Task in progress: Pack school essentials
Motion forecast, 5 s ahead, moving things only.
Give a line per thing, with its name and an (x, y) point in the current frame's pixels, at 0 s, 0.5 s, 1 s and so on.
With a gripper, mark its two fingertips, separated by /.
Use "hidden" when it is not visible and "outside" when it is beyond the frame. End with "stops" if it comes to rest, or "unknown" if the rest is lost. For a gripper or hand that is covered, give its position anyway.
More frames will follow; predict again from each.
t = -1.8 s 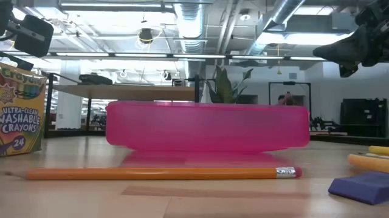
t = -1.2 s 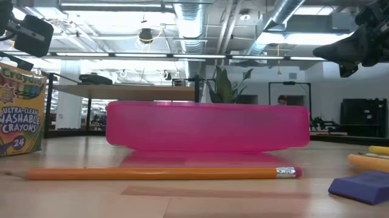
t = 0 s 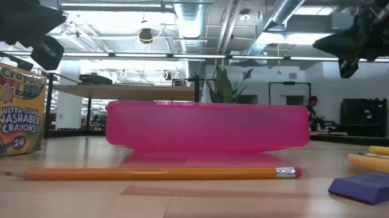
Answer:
orange-handled scissors: (373, 162) (373, 162) (373, 162) (373, 162) (373, 162) (373, 162) (371, 161) (362, 157) (353, 153) (346, 140) (349, 88)
robot's left gripper: (67, 15)/(65, 12) outside outside outside outside outside outside outside outside outside outside
robot's right gripper: (314, 41)/(313, 42) (314, 26)/(313, 28) (325, 2)/(324, 4) outside (351, 37)/(329, 50) outside/(354, 107) outside/(355, 147) outside/(358, 175) (376, 175)/(369, 174) outside outside

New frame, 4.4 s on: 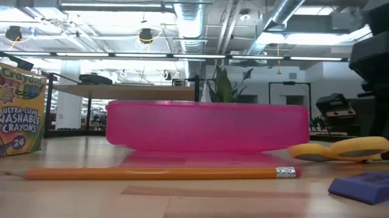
orange-handled scissors: (345, 150) (348, 98) (352, 46) (354, 5) hidden hidden hidden hidden hidden hidden hidden
robot's left gripper: outside outside outside outside outside outside outside outside outside outside (227, 8)/(227, 8)
robot's right gripper: outside/(387, 158) outside outside outside outside outside outside outside outside outside outside

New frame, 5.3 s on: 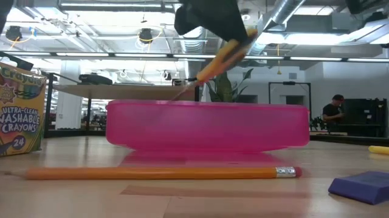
pink plastic pencil box: (208, 127) (195, 130) (183, 133) (177, 136) (177, 139) stops
orange-handled scissors: (219, 63) (215, 88) (211, 114) hidden hidden hidden hidden hidden hidden hidden hidden
yellow highlighter: (382, 150) (382, 150) (382, 150) (382, 150) (382, 150) (382, 150) (382, 150) (382, 150) (380, 150) (368, 152) (337, 163)
robot's left gripper: (245, 39)/(245, 39) (249, 82)/(249, 82) (243, 109)/(243, 109) (236, 105)/(244, 102) (208, 24)/(209, 7) outside outside outside outside outside outside
robot's right gripper: outside outside outside outside outside outside outside outside outside outside (360, 19)/(360, 19)

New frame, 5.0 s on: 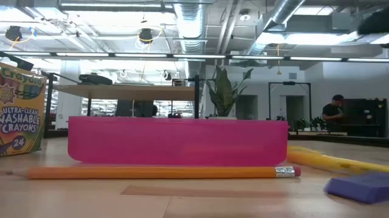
orange pencil: (157, 173) (157, 173) (157, 173) (157, 173) (157, 173) (155, 176) (152, 182) (169, 180) (198, 120) (182, 44) (179, 81)
robot's left gripper: outside outside (319, 20)/outside (213, 59)/(214, 44) (171, 121)/(163, 133) (159, 153)/(155, 174) (146, 197)/(146, 199) (185, 158)/(185, 158) (213, 92)/(213, 92) (179, 18)/(179, 18) (181, 96)/(181, 96)
robot's right gripper: (360, 19)/(360, 19) outside outside outside outside outside outside outside outside outside outside

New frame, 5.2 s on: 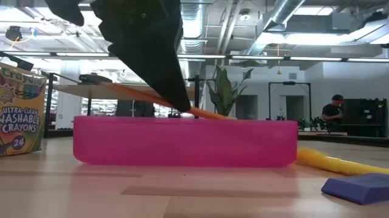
robot's left gripper: (193, 99)/(193, 99) (194, 108)/(196, 108) outside outside outside (1, 109)/outside outside outside outside outside outside

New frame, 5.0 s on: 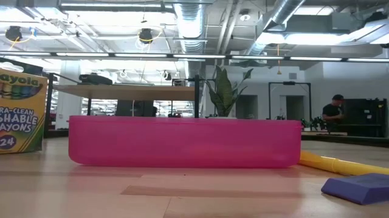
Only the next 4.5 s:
Crayola crayon box: (15, 109) (18, 98) (24, 76) (107, 13) (172, 17) (175, 40) (159, 61) (159, 74) (153, 93) (152, 119)
robot's left gripper: outside outside outside outside (167, 16)/(166, 7) (163, 36)/(160, 27) (145, 58)/(141, 50) (149, 74)/(142, 62) (151, 80)/(144, 67) (162, 84)/(150, 62)

